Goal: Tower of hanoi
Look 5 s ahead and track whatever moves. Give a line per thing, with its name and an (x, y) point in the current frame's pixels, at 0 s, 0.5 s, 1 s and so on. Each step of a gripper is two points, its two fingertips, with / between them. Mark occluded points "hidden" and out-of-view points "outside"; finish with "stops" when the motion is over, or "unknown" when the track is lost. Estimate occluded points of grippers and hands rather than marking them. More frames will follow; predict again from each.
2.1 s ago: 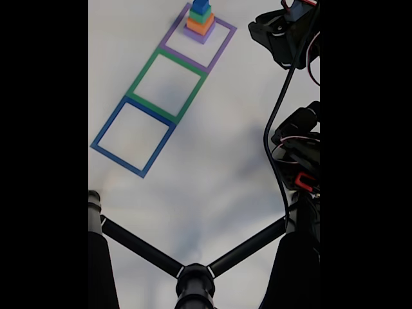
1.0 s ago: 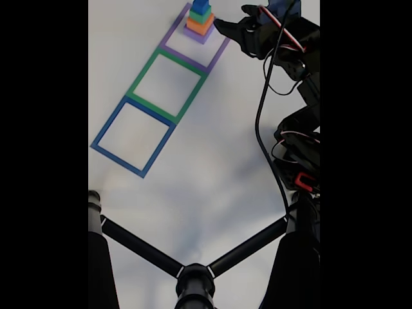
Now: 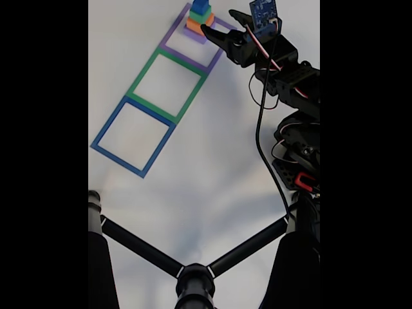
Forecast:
black robot gripper: (202, 26)/(230, 12) (196, 16)/(224, 3) (191, 11)/(219, 0) (188, 11)/(215, 0) (184, 11)/(210, 0) (184, 10)/(208, 0) (188, 8)/(208, 0) (189, 8)/(207, 0) (191, 7)/(205, 0) (191, 2)/(203, 0) (200, 6)/(212, 2)

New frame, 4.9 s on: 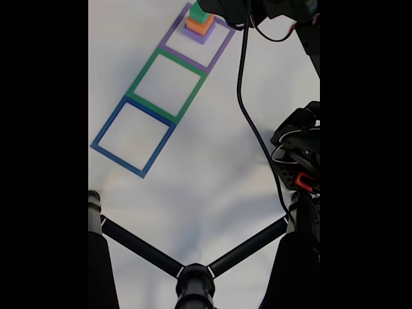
small blue cube: hidden (217, 14) (203, 53) (189, 69) (177, 80) (170, 82) (167, 82) stops
black robot gripper: (198, 1)/(209, 0) (209, 25)/(222, 8) (197, 62)/(209, 48) (183, 76)/(193, 63) (171, 85)/(180, 73) (164, 87)/(173, 75) (160, 89)/(170, 76) (158, 91)/(170, 74) (163, 79)/(173, 64) (199, 46)/(205, 37) (234, 21)/(241, 10)

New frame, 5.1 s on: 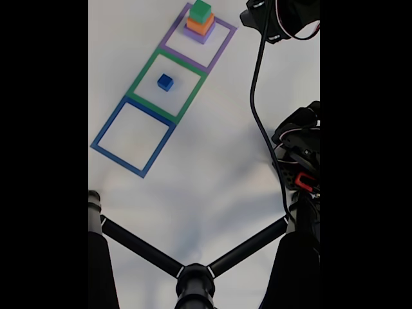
black robot gripper: (241, 16)/(248, 5) (233, 20)/(246, 6) (202, 30)/(236, 12) (191, 31)/(226, 10) (188, 32)/(221, 10) (183, 24)/(216, 5) (181, 22)/(212, 3) (179, 19)/(207, 1) (183, 15)/(204, 3) (183, 16)/(201, 5) (189, 19)/(206, 6)

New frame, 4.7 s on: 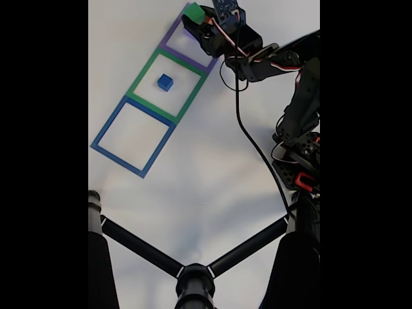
green cube: (194, 14) (204, 14) (214, 14) (217, 35) (209, 56) (189, 81) (166, 106) (149, 123) (139, 131) (133, 136) (133, 137)
black robot gripper: (183, 17)/(200, 6) (193, 21)/(210, 6) (204, 24)/(220, 6) (205, 50)/(222, 26) (197, 73)/(214, 44) (180, 97)/(192, 66) (157, 119)/(166, 94) (141, 134)/(148, 112) (132, 141)/(137, 121) (126, 149)/(131, 126) (128, 135)/(132, 115)

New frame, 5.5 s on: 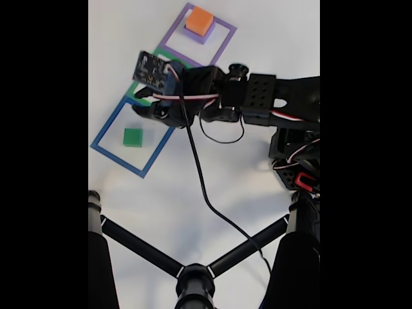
small blue cube: hidden (165, 82) (165, 82) (165, 82) (165, 82) (165, 82) (165, 82) (165, 83) (165, 83) (164, 82) (162, 72)
black robot gripper: (133, 107)/(135, 96) (197, 67)/(202, 57) (195, 74)/(207, 57) (189, 81)/(208, 57) (169, 83)/(189, 58) (164, 90)/(183, 63) (157, 95)/(174, 68) (157, 93)/(172, 71) (157, 92)/(169, 74) (157, 88)/(167, 75) (155, 79)/(165, 66)

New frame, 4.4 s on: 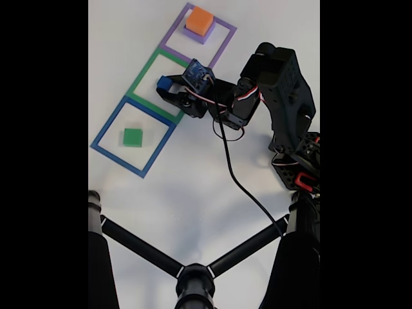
small blue cube: (165, 84) (163, 74) (168, 57) (175, 71) (183, 92) (162, 110) (141, 123) (134, 130) (132, 133) stops
black robot gripper: (157, 90)/(167, 77) (155, 80)/(166, 67) (162, 67)/(172, 52) (170, 82)/(179, 63) (177, 104)/(186, 82) (156, 122)/(164, 101) (135, 133)/(140, 115) (128, 139)/(132, 122) (124, 143)/(128, 124) (120, 147)/(124, 124) (117, 150)/(122, 125)

